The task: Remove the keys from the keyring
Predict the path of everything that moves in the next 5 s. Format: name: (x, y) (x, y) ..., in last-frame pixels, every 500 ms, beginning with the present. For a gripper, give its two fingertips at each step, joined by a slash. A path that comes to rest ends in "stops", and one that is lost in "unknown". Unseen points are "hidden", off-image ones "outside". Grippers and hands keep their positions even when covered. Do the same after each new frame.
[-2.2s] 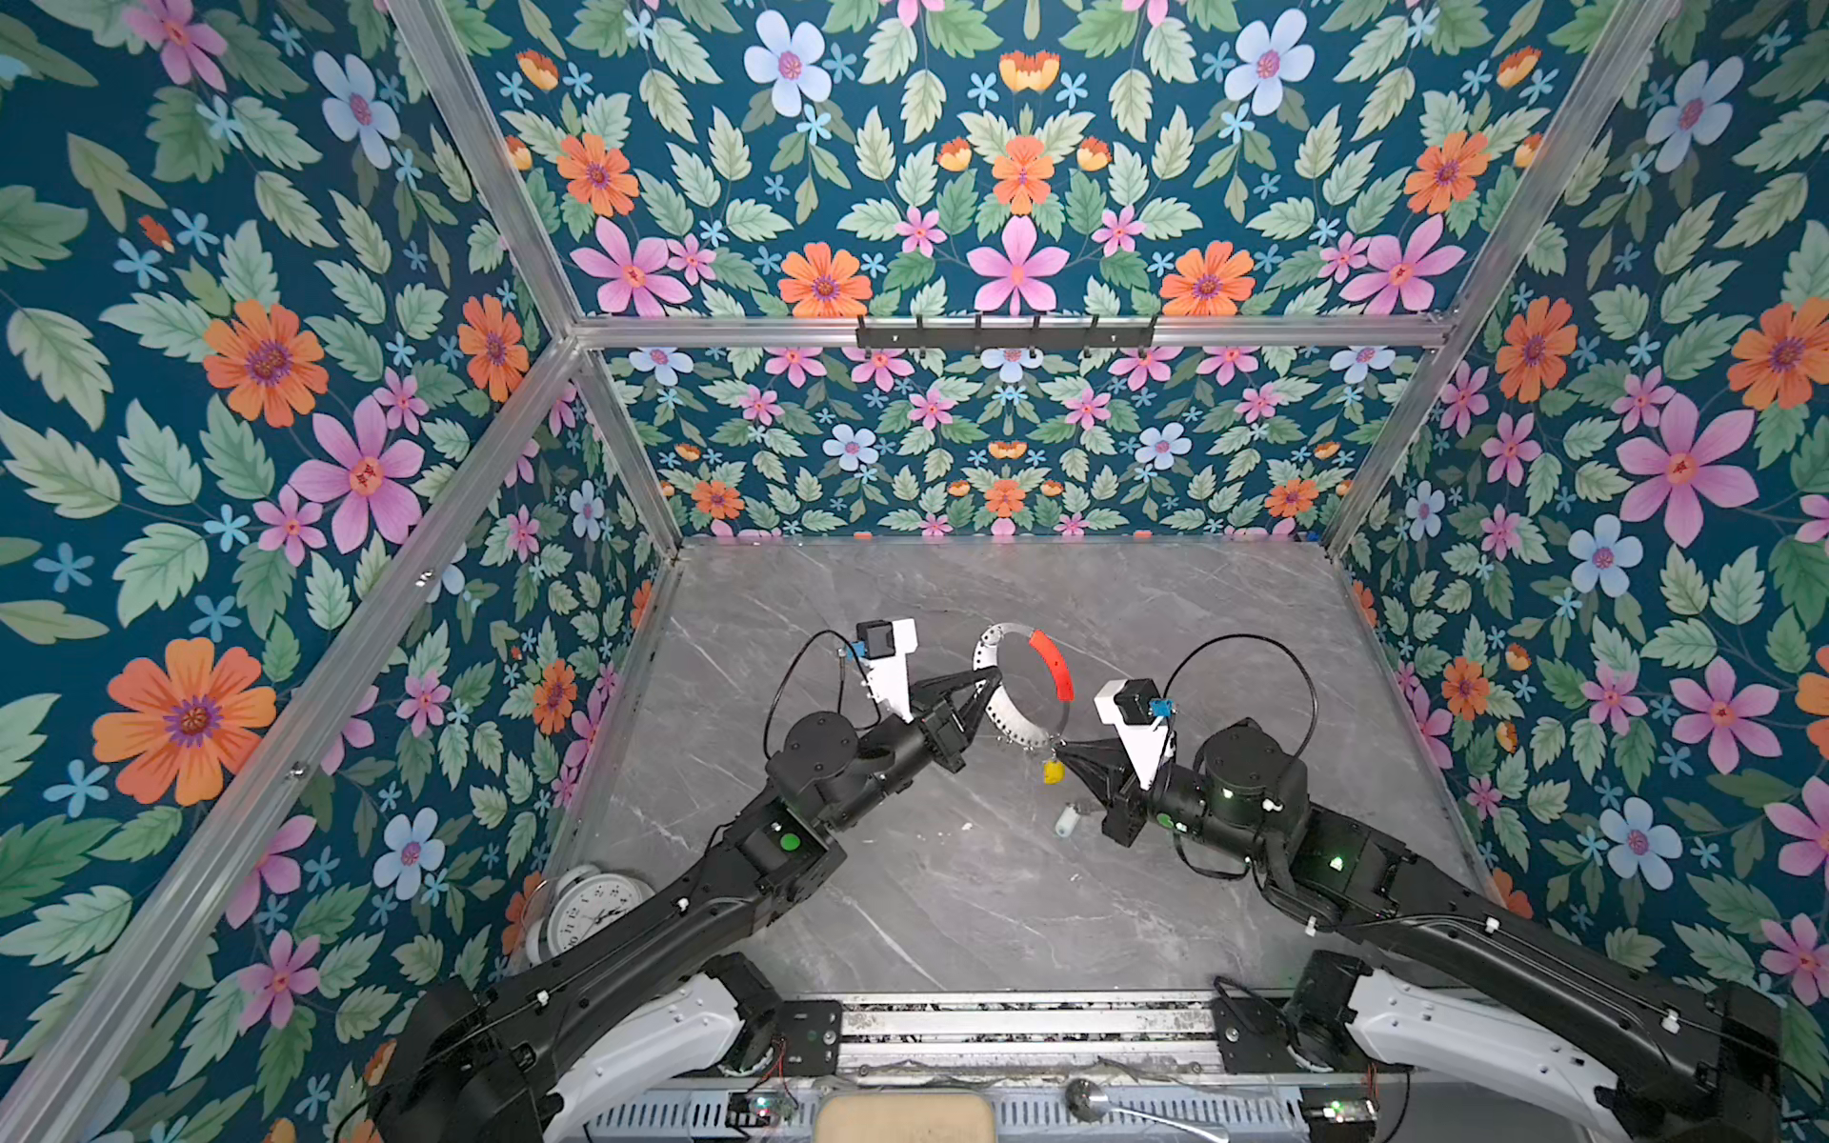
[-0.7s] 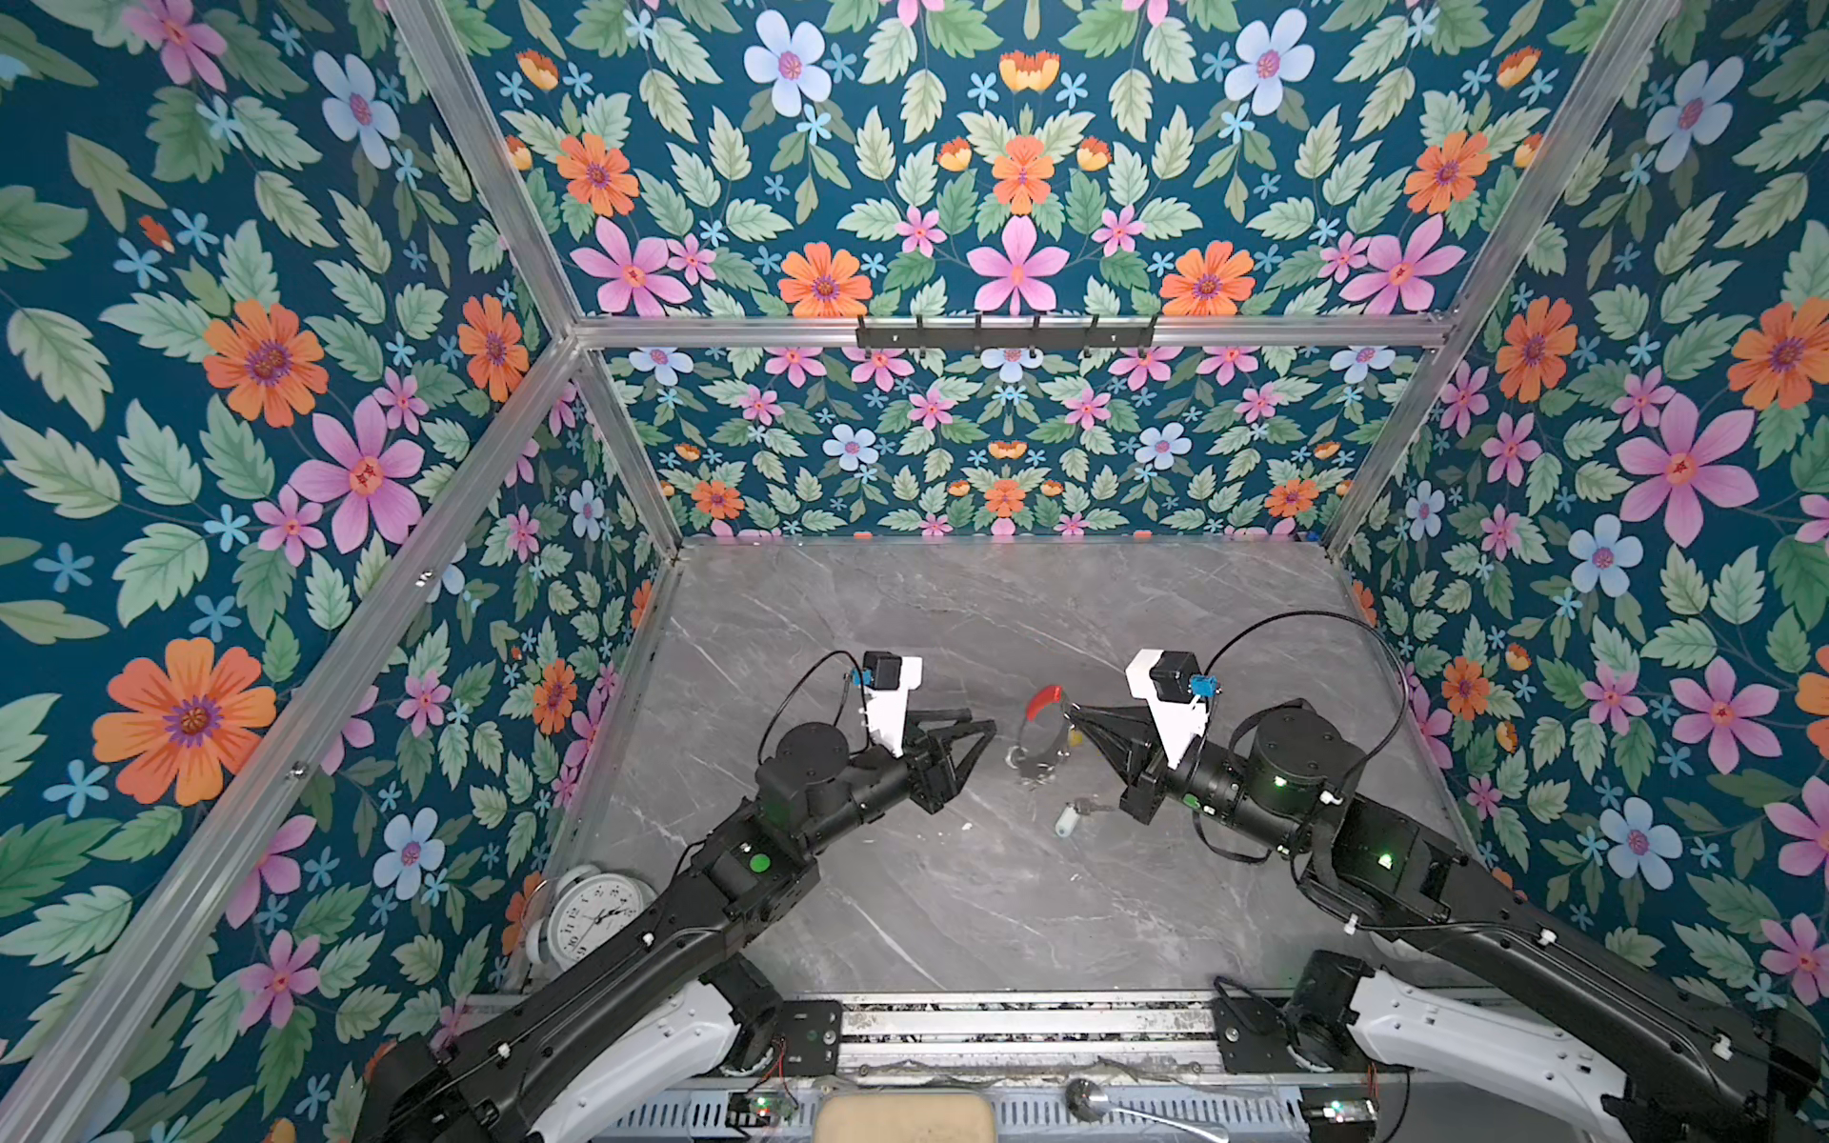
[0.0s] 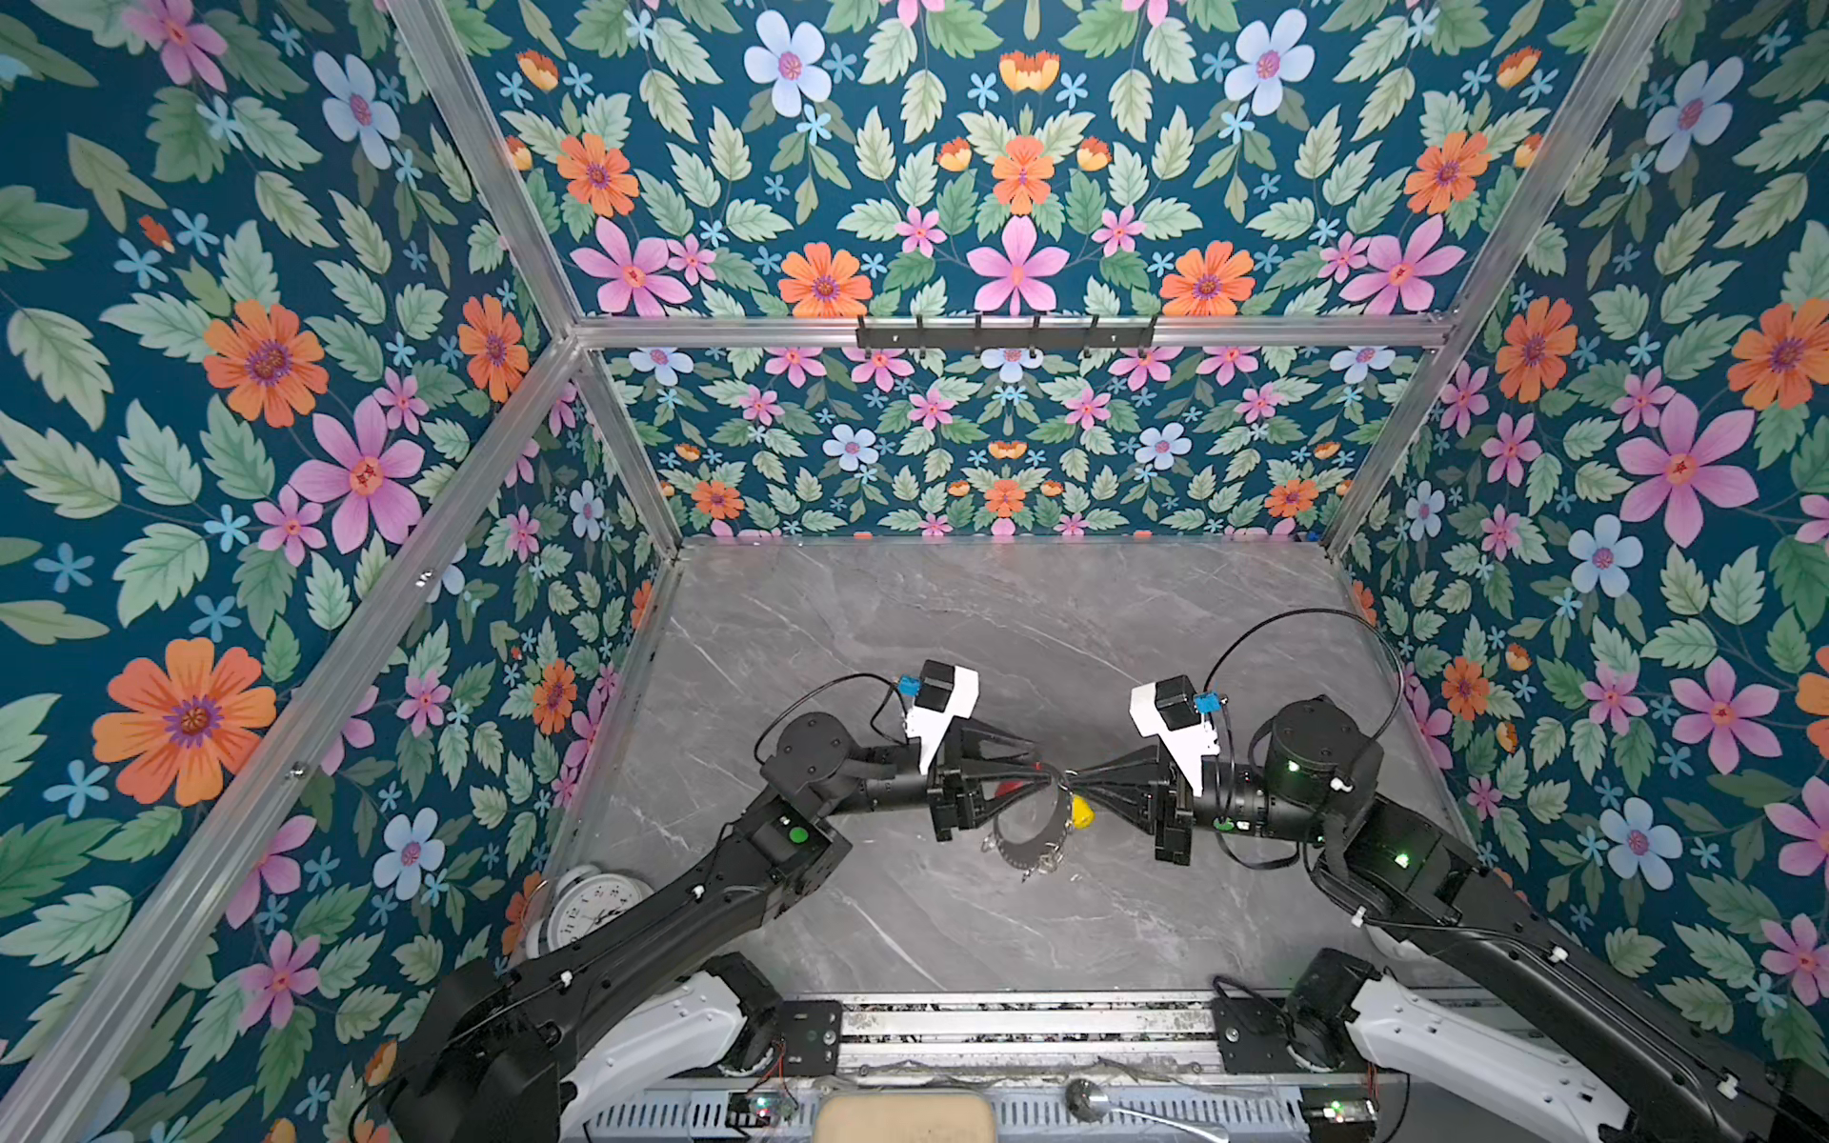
metal keyring with red handle: (1032, 820) (1039, 820) (1035, 812) (1048, 801) (1069, 786) (1069, 792) (1046, 823) (1058, 823) stops
robot's left gripper: (1046, 751)/(1048, 775) (1058, 763)/(1058, 778) (1065, 772)/(1065, 773) (1068, 764)/(1068, 764) (1074, 747)/(1074, 747) (1067, 751)/(1067, 751) (1064, 791)/(1064, 791) (1063, 806)/(1063, 806) (1069, 789)/(1069, 789) stops
robot's right gripper: (1071, 782)/(1071, 781) (1066, 778)/(1066, 778) (1064, 772)/(1064, 771) (1089, 776)/(1098, 743) (1099, 762)/(1113, 733) (1098, 762)/(1112, 733) (1092, 782)/(1101, 753) (1096, 794)/(1104, 761) (1086, 807)/(1091, 769) (1072, 791)/(1080, 755) (1069, 794)/(1070, 785)

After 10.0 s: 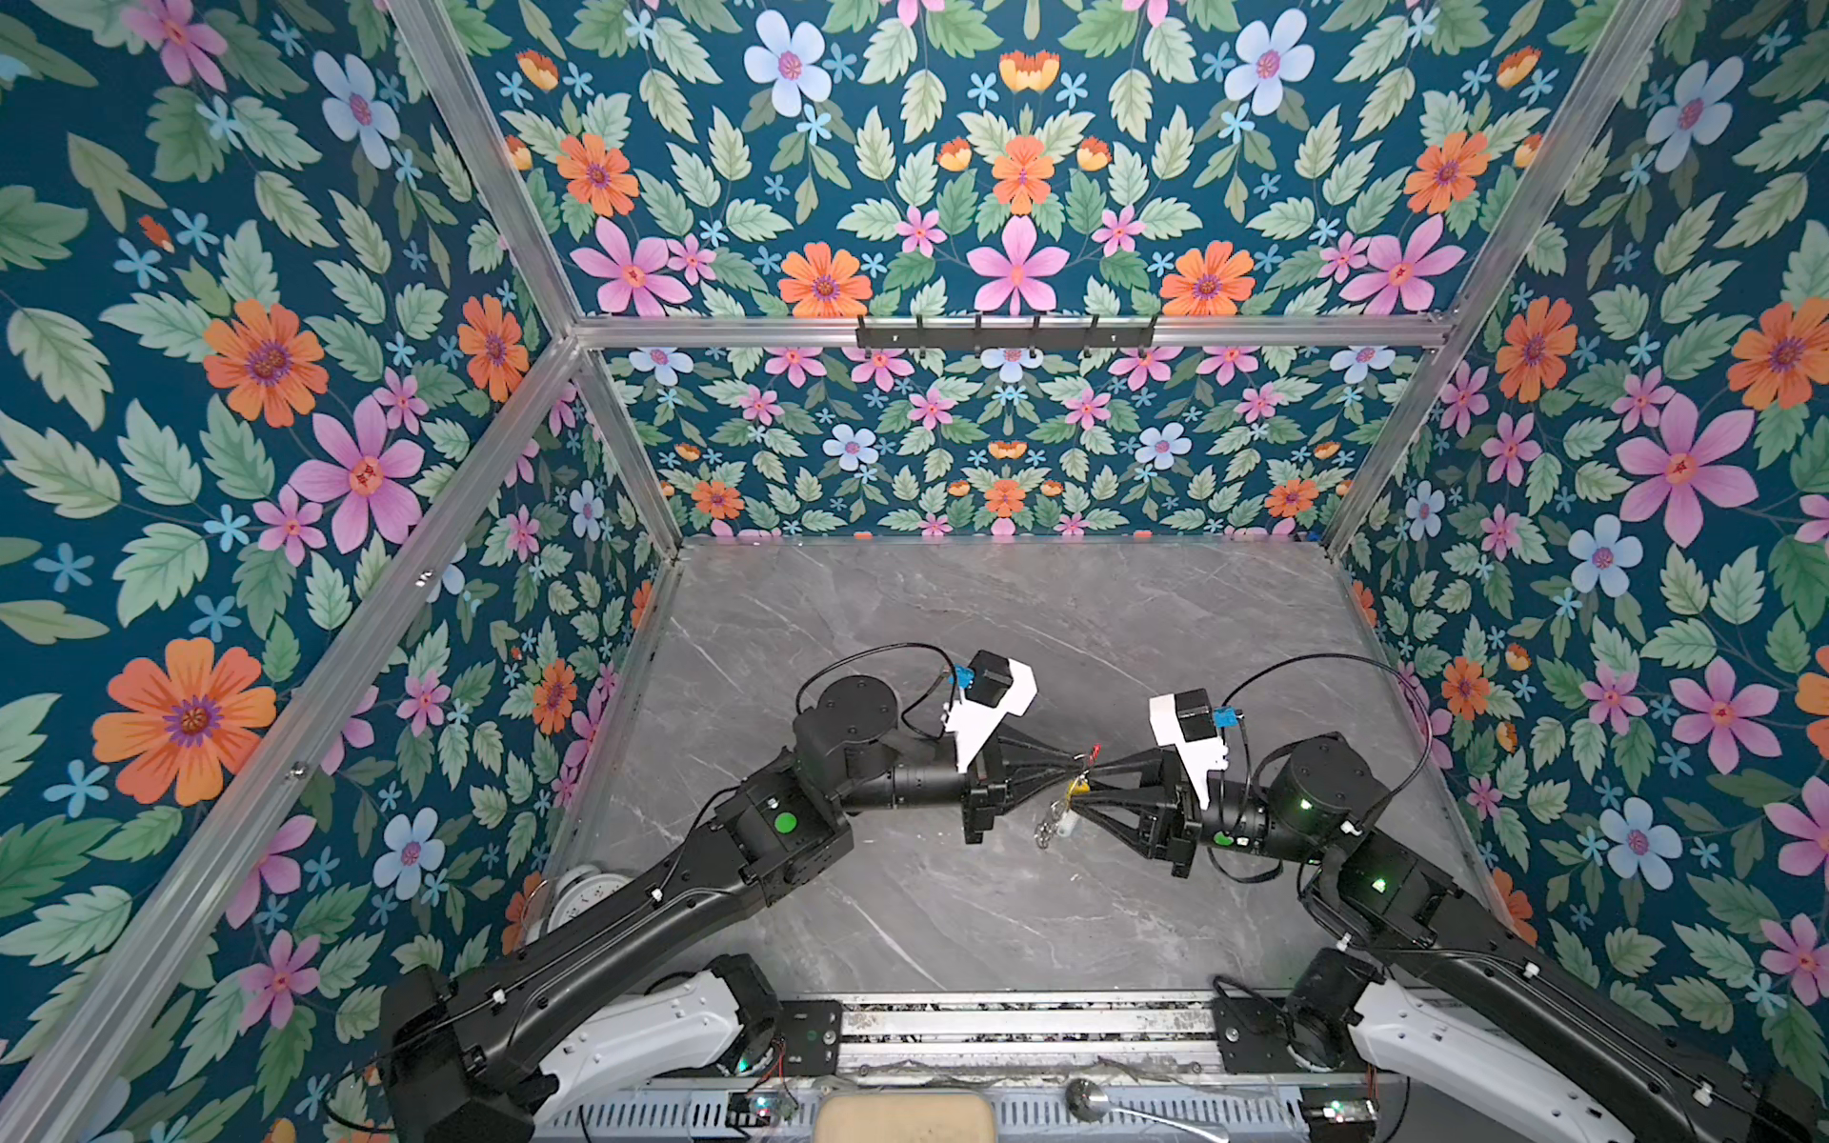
metal keyring with red handle: (1066, 794) (1066, 794) (1066, 794) (1070, 813) (1064, 813) (1060, 826) (1058, 839) (1061, 847) (1060, 834) (1051, 807) (1042, 785)
robot's left gripper: (1083, 768)/(1083, 768) (1082, 769)/(1082, 769) (1076, 773)/(1076, 773) (1076, 779)/(1076, 779) (1072, 797)/(1072, 797) (1069, 810)/(1069, 810) (1073, 822)/(1073, 822) (1067, 832)/(1067, 832) (1058, 828)/(1058, 828) (1051, 790)/(1051, 790) (1044, 754)/(1044, 754)

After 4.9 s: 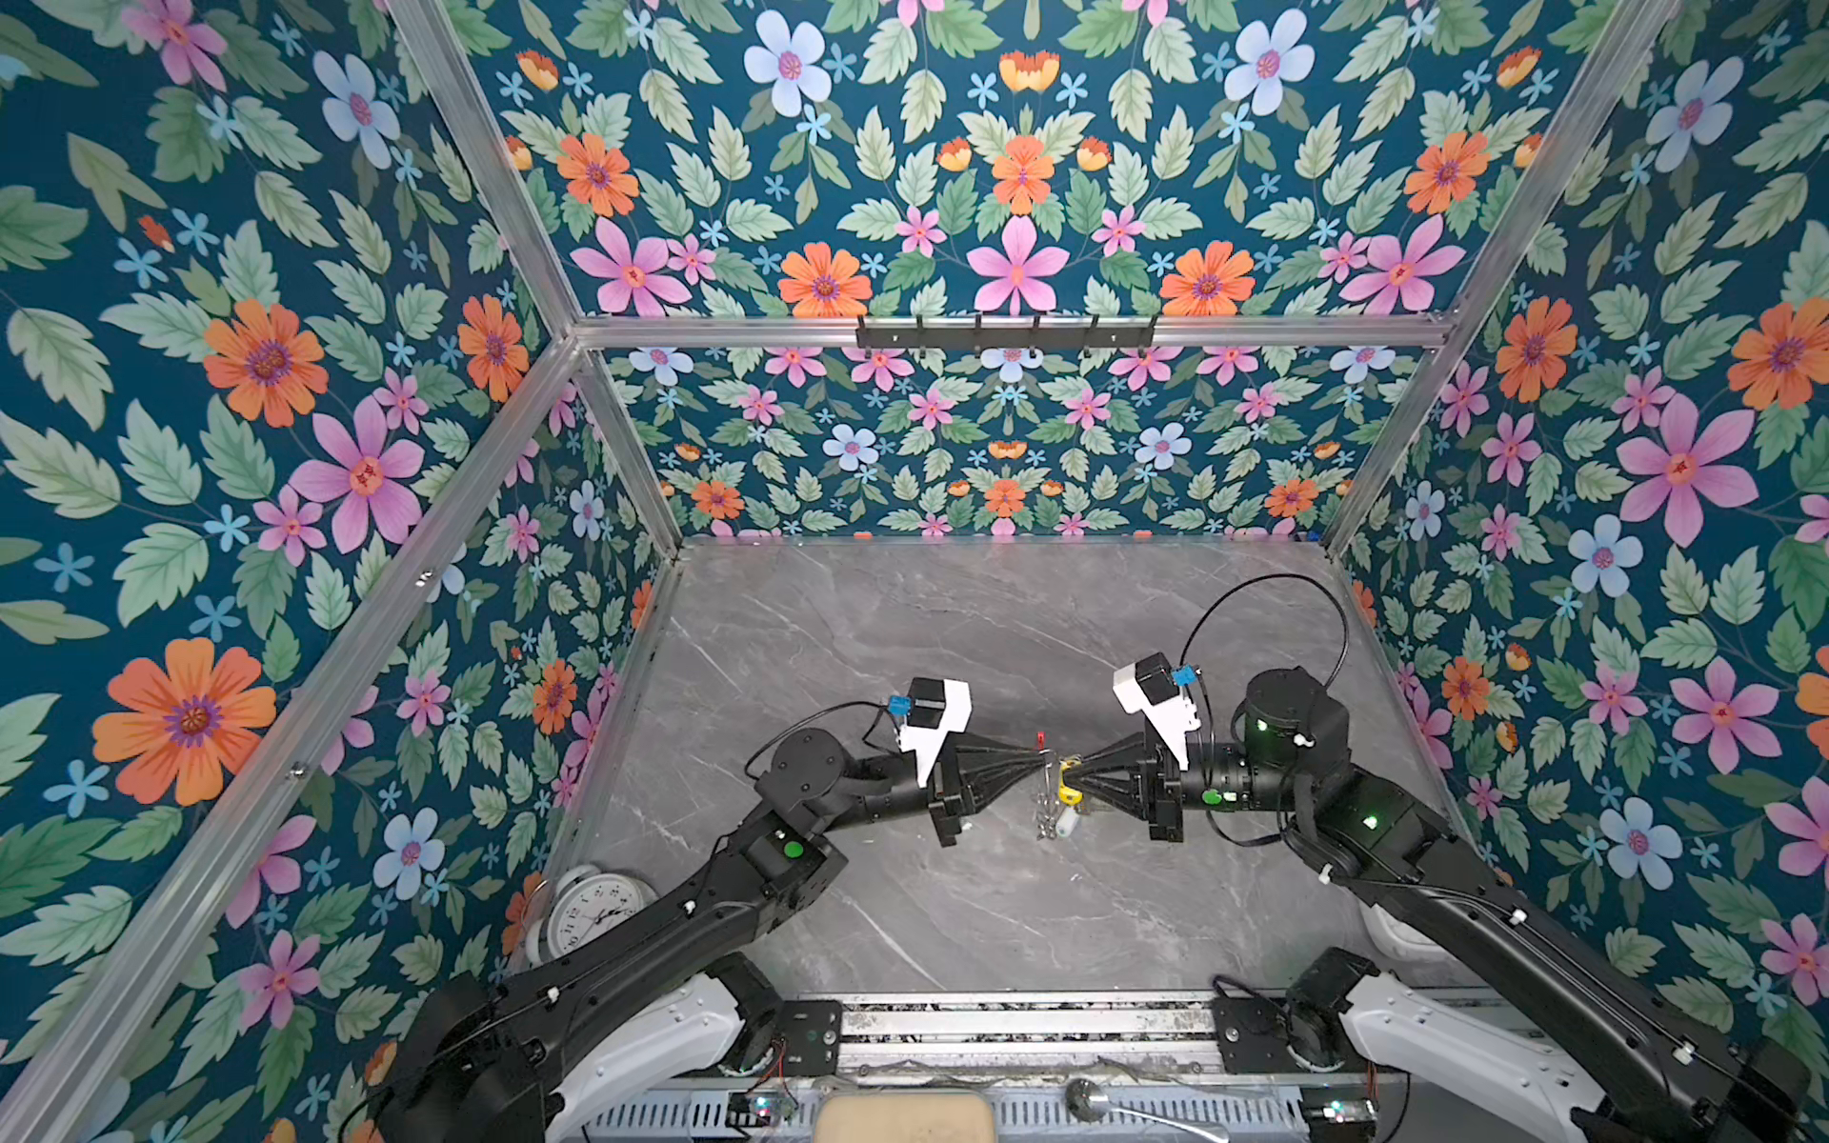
robot's left gripper: (1041, 756)/(1041, 756) (1046, 758)/(1046, 758) (1047, 762)/(1047, 762) (1046, 762)/(1046, 762) (1046, 760)/(1046, 760) (1046, 760)/(1046, 760) (1041, 750)/(1041, 773) (1057, 751)/(1059, 771) (1068, 772)/(1068, 782) (1072, 775)/(1072, 775) (1058, 771)/(1058, 771)
robot's right gripper: (1067, 775)/(1067, 773) (1061, 775)/(1061, 774) (1088, 788)/(1102, 755) (1084, 769)/(1087, 726) (1059, 773)/(1059, 754) (1054, 765)/(1054, 759) (1059, 766)/(1059, 765) (1076, 780)/(1076, 779) (1080, 781)/(1080, 780) (1078, 777)/(1078, 777) (1089, 783)/(1098, 750)

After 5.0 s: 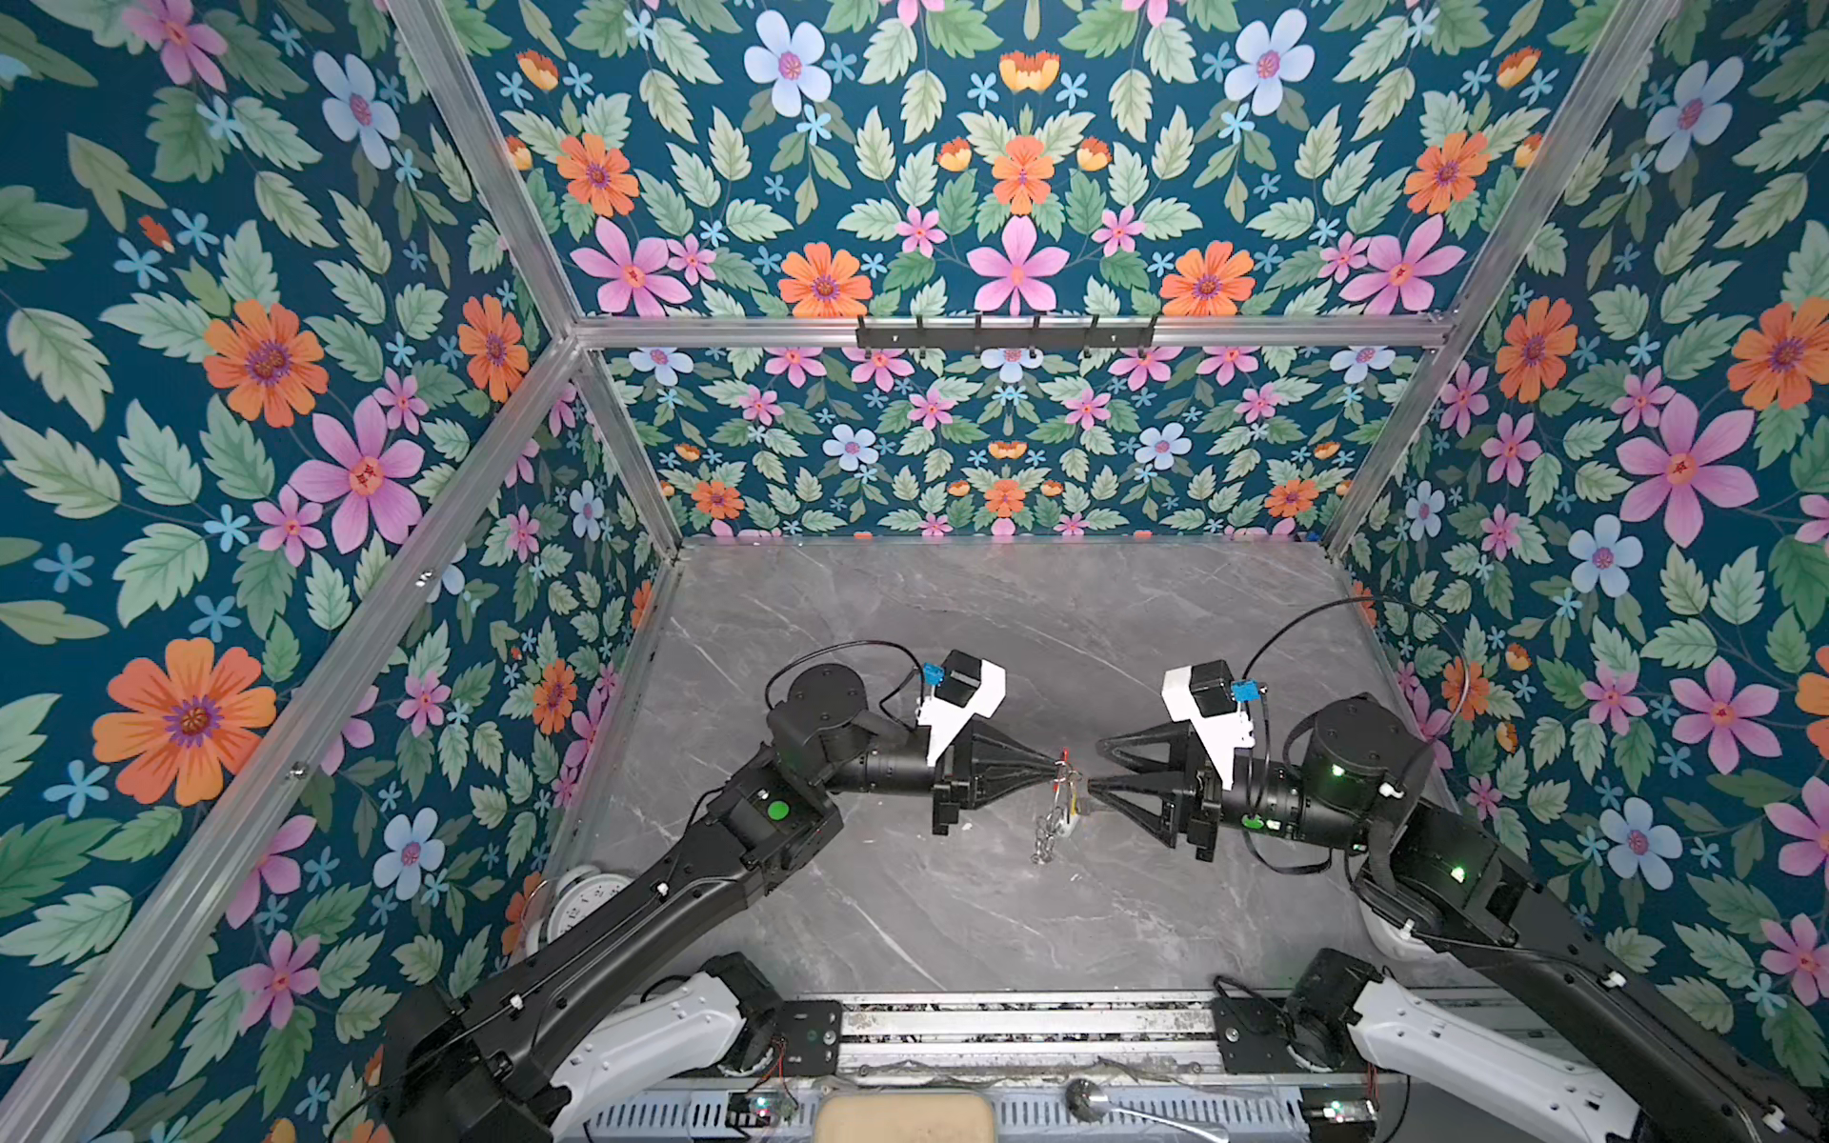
robot's right gripper: (1089, 783)/(1098, 750) (1078, 785)/(1080, 760) (1074, 781)/(1074, 780) (1069, 786)/(1069, 785) (1084, 802)/(1086, 768) (1073, 778)/(1073, 745) (1058, 782)/(1058, 774) (1064, 775)/(1064, 774) (1081, 791)/(1082, 791) (1082, 798)/(1082, 797) (1075, 781)/(1076, 780)

